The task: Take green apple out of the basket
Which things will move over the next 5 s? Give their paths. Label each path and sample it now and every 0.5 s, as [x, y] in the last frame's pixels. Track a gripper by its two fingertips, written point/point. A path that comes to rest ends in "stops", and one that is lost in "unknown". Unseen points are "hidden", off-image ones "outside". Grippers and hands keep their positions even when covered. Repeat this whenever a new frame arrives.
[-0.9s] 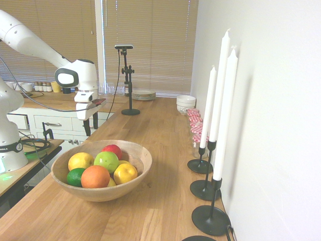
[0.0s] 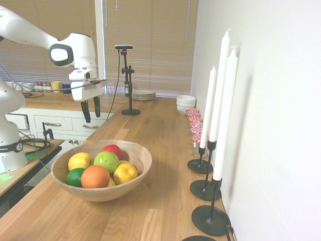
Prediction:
green apple: [106, 163] [106, 163] [106, 163] [107, 163] [107, 163] [106, 163] [106, 163] [118, 109] [134, 101] [139, 121] [141, 133]
robot gripper: [88, 122]/[98, 117] [68, 127]/[81, 120] [83, 146]/[96, 136] [90, 157]/[102, 145] [96, 167]/[108, 155] [102, 170]/[113, 157] [104, 171]/[113, 159] [117, 112]/[123, 104] [134, 103]/[138, 98] [138, 123]/[143, 118] [140, 135]/[145, 130]

